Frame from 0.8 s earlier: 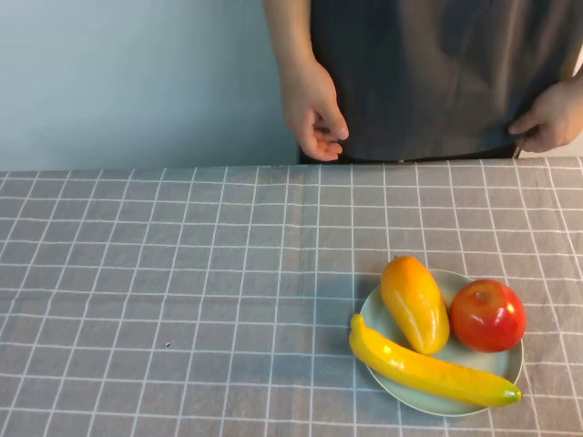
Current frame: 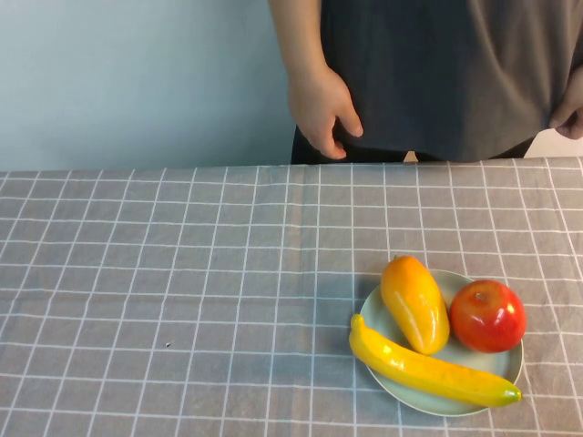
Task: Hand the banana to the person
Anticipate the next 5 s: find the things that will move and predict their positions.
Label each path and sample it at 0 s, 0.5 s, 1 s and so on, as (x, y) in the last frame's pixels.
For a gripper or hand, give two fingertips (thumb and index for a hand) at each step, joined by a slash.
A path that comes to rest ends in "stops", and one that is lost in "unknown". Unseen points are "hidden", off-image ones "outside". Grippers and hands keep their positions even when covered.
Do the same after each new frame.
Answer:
yellow banana: (429, 371) (429, 371) (429, 371) (429, 371) (429, 371) (429, 371) (427, 371) (428, 372) (430, 260) (432, 147) (345, 166)
human hand on the left: (358, 133)/(342, 156) (345, 135)/(328, 158) (332, 137)/(314, 160) (337, 137)/(320, 161) (343, 134)/(325, 157) (342, 133)/(325, 155) (343, 139)/(325, 162) (339, 141)/(322, 163) (316, 175)/(328, 213) (293, 208)/(334, 264) (260, 195)/(332, 240)
robot's right gripper: outside outside outside outside (513, 379)/(516, 375) (439, 406)/(445, 365) (427, 405)/(433, 366) (424, 391)/(427, 366) (497, 296)/(509, 264) (453, 184)/(453, 144) (383, 190)/(378, 154)

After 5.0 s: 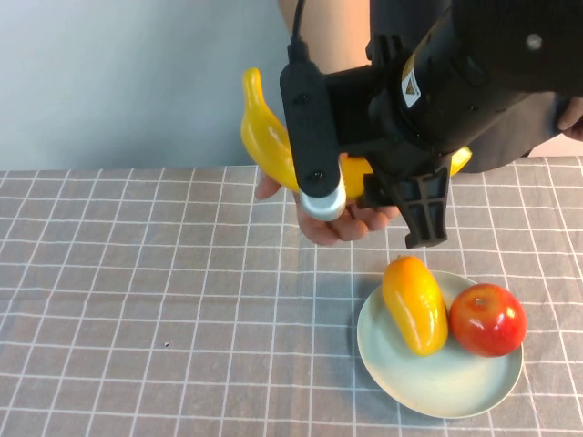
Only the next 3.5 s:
yellow banana: (345, 166) (334, 178) (327, 184) (326, 177) (324, 166) (323, 159) (321, 152) (321, 148)
human hand on the left: (260, 195)/(332, 240) (273, 177)/(336, 235) (280, 165)/(335, 234) (304, 168)/(333, 221) (342, 171)/(339, 192) (343, 167)/(338, 184) (345, 163)/(337, 176) (345, 160)/(336, 171)
human hand on the right: (561, 126)/(566, 133) (559, 129)/(565, 136) (556, 132)/(561, 139) (552, 133)/(558, 141) (554, 132)/(559, 139) (556, 130)/(561, 137) (558, 128)/(562, 135) (559, 127)/(563, 134)
robot's right gripper: (383, 190)/(378, 154) (400, 204)/(392, 137) (524, 115)/(536, 99) outside outside outside outside unknown

